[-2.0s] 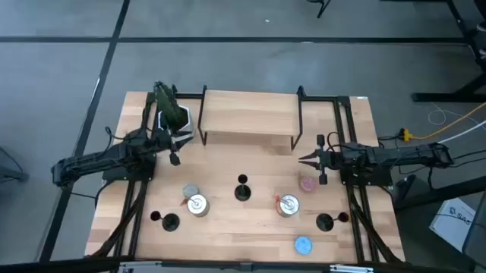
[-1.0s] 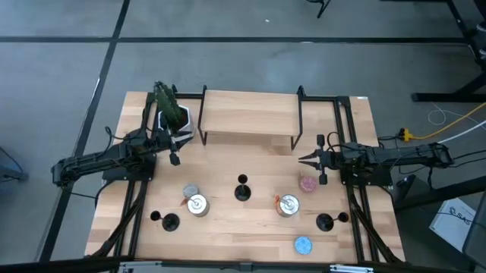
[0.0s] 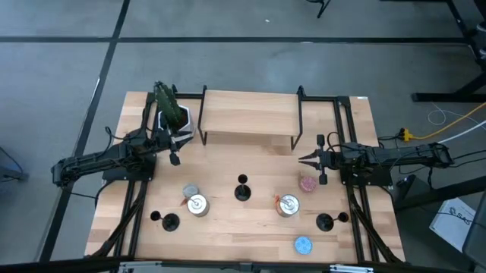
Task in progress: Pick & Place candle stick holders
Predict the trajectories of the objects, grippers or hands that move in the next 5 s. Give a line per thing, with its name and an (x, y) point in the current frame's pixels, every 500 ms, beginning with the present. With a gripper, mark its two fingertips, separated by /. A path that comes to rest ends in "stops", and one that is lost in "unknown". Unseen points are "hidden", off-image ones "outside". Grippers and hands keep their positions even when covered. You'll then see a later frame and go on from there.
robot's right gripper: (299, 161)/(299, 160) (299, 164)/(299, 162) (301, 164)/(301, 162) (308, 174)/(308, 173) (338, 203)/(337, 201) (358, 210)/(357, 209) (357, 211)/(357, 210) (362, 210)/(362, 208) (367, 217)/(367, 215) (366, 223)/(363, 212) (349, 222)/(346, 211)

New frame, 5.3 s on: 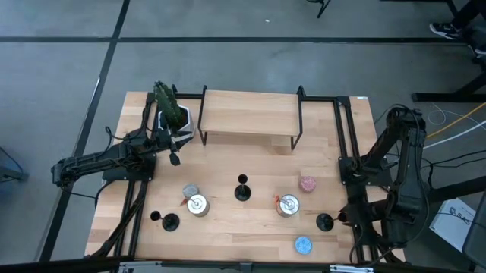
black candlestick holder: (331, 221) (331, 221) (331, 221) (331, 221) (323, 214) (315, 201) (304, 181) (290, 160) (283, 138) (283, 112) (284, 95)
robot's right gripper: (342, 222)/(340, 211) (336, 224)/(334, 213) (334, 220)/(333, 215) (331, 216)/(331, 216) (325, 210)/(325, 210) (316, 202)/(316, 202) (309, 174)/(309, 174) (294, 157)/(294, 157) (285, 133)/(286, 133) (287, 105)/(287, 105) (286, 88)/(286, 88)

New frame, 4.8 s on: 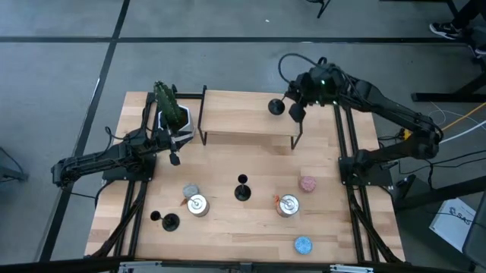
black candlestick holder: (283, 99) (286, 91) (291, 90) (290, 89) stops
robot's right gripper: (286, 94)/(286, 94) (291, 87)/(291, 87) (294, 85)/(295, 85) (293, 84)/(293, 84) (290, 86)/(294, 82) (295, 91)/(300, 85) (296, 106)/(301, 100) (286, 127)/(289, 120) (279, 154)/(281, 145) (276, 167)/(278, 158) (269, 177)/(270, 168)

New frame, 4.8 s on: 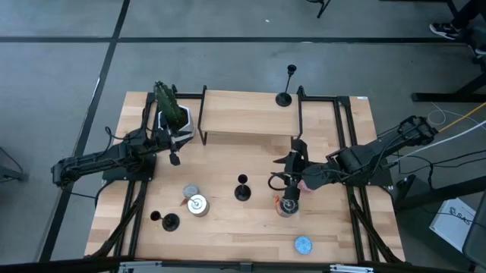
robot's right gripper: (272, 172)/(274, 163) (265, 187)/(266, 177) (262, 198)/(263, 188) (253, 198)/(254, 189) (244, 188)/(247, 179) (242, 183)/(244, 176) (240, 179)/(240, 176) (240, 179)/(240, 179) (240, 182)/(240, 181) (241, 182)/(241, 181) (243, 179)/(243, 179)

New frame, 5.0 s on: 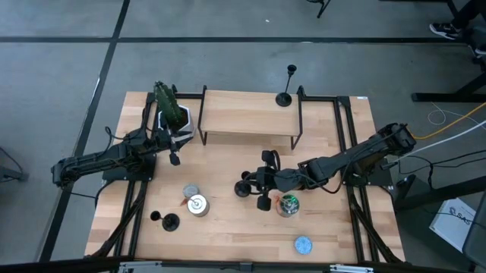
black candlestick holder: (244, 184) (246, 183) (248, 182) (250, 171) (257, 159) (264, 144) (271, 128) (279, 113) (282, 109) (285, 105) (288, 102)
robot's right gripper: (243, 179)/(243, 179) (246, 177)/(246, 177) (247, 176)/(247, 176) (250, 167)/(250, 166) (259, 153)/(259, 152) (270, 137)/(270, 136) (279, 124)/(279, 124) (283, 104)/(284, 103) (285, 96)/(285, 96) (283, 96)/(283, 96) (291, 91)/(291, 91)

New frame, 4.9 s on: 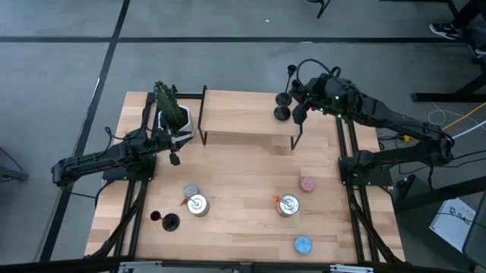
robot's right gripper: (290, 92)/(290, 92) (293, 91)/(294, 91) (293, 90)/(293, 90) (291, 90)/(291, 90) (291, 90)/(291, 90) (291, 91)/(291, 90) (290, 93)/(292, 91) (290, 96)/(293, 93) (295, 102)/(297, 100) (301, 113)/(303, 111) (296, 135)/(297, 132)

